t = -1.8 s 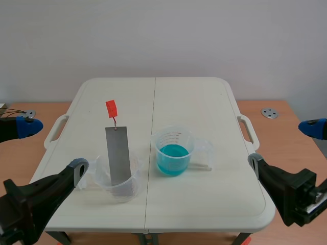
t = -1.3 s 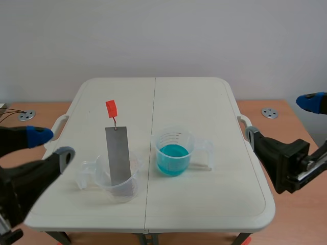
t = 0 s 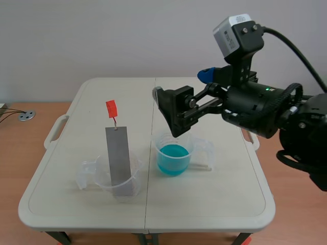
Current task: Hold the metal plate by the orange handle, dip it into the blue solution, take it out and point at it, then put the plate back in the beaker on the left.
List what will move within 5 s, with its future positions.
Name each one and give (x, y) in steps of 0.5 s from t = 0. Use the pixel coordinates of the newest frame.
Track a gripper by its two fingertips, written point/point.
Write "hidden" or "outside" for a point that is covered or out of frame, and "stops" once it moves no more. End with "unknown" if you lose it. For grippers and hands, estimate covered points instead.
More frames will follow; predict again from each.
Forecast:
metal plate with orange handle: (119, 156) (119, 156) (119, 156) (119, 156) (119, 156) (117, 156) (108, 158) (106, 153) (109, 136) (104, 123) (99, 108)
robot's right gripper: (161, 92)/(202, 78) (126, 99)/(165, 89) (98, 98)/(138, 90) (91, 113)/(129, 107) (82, 116)/(119, 109) (93, 113)/(110, 110) (89, 117)/(90, 116) (83, 122)/(84, 121) (91, 96)/(92, 96) (88, 81)/(89, 80) (79, 49)/(81, 48)

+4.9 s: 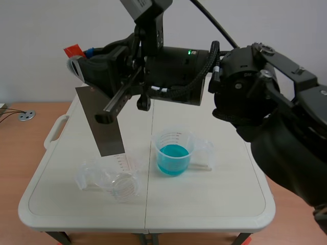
metal plate with orange handle: (100, 114) (140, 80) (172, 72) (176, 72) (176, 72) (176, 72) (176, 71) (176, 71) (176, 71) (175, 77) (173, 91)
robot's left gripper: outside outside outside outside (79, 130)/(80, 131) (129, 119)/(130, 120) (136, 118)/(137, 119) (135, 117)/(136, 118) (52, 105)/(54, 106) outside outside
robot's right gripper: (78, 62)/(79, 61) (123, 10)/(124, 9) (165, 10)/(166, 9) outside (169, 9)/(170, 9) (169, 9)/(170, 9) (169, 9)/(170, 8) (169, 9)/(170, 8) (169, 9)/(170, 8) (170, 11)/(171, 11) (173, 34)/(174, 33)

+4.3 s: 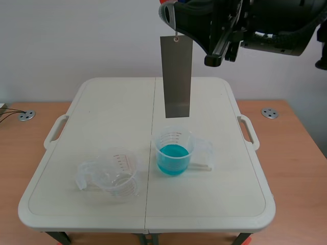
metal plate with orange handle: (176, 71) (174, 85) (172, 99) (167, 118) (170, 131) (174, 134) (176, 135) stops
robot's right gripper: (169, 9)/(170, 8) (172, 26)/(173, 25) (164, 51)/(165, 50) (159, 80)/(160, 79) (161, 94)/(162, 94) (166, 103)/(166, 102) (168, 109)/(168, 108) (169, 112)/(169, 111) stops

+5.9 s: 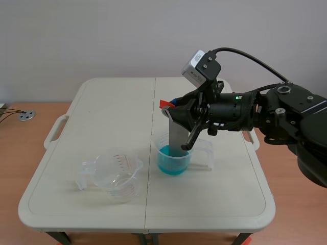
metal plate with orange handle: (178, 134) (179, 119) (179, 104) (180, 92) (179, 91) (179, 90) (179, 90) (179, 90) (178, 90) (164, 84) (147, 77)
robot's left gripper: outside outside outside outside (25, 136)/(25, 137) (110, 129)/(111, 130) (138, 130)/(138, 131) (139, 132)/(140, 133) (131, 125)/(132, 126) outside outside
robot's right gripper: (168, 108)/(168, 108) (167, 92)/(168, 91) (167, 66)/(168, 65) (165, 47)/(166, 46) (165, 45)/(166, 44) (165, 45)/(165, 44) (165, 45)/(165, 44) (165, 45)/(165, 44) (165, 44)/(165, 43) (164, 41)/(164, 40) (145, 10)/(146, 9)

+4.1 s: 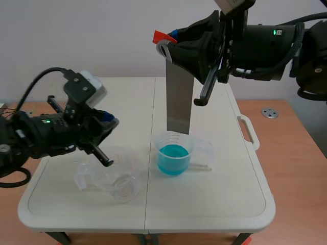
metal plate with orange handle: (178, 90) (161, 83) (143, 76) (120, 80) (92, 92) (87, 105) (96, 117) (106, 130) (109, 143) (105, 153) (106, 162)
robot's left gripper: (115, 121)/(116, 122) outside outside outside outside outside outside outside outside stops
robot's right gripper: (165, 44)/(165, 43) (164, 39)/(164, 38) (135, 10)/(136, 9) (89, 30)/(90, 29) (47, 31)/(48, 30) (49, 43)/(50, 42) (72, 63)/(73, 62) (80, 92)/(81, 92) (86, 107)/(87, 106) (81, 118)/(82, 117) (81, 132)/(82, 132)

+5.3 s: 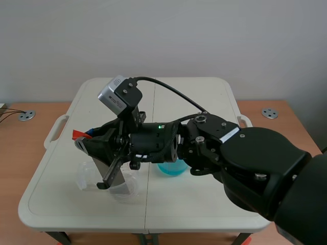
metal plate with orange handle: (107, 165) (112, 161) (116, 158) (119, 157) stops
robot's left gripper: outside outside outside outside outside outside outside/(24, 181) outside/(42, 198) outside/(45, 190) stops
robot's right gripper: (83, 140)/(83, 139) (84, 141)/(88, 137) (87, 127)/(105, 109) (89, 120)/(121, 93) (150, 96)/(181, 76) (185, 107)/(220, 84) (226, 115)/(265, 90) (237, 122)/(280, 96) (231, 123)/(275, 98) (231, 126)/(274, 101) (231, 126)/(274, 101)

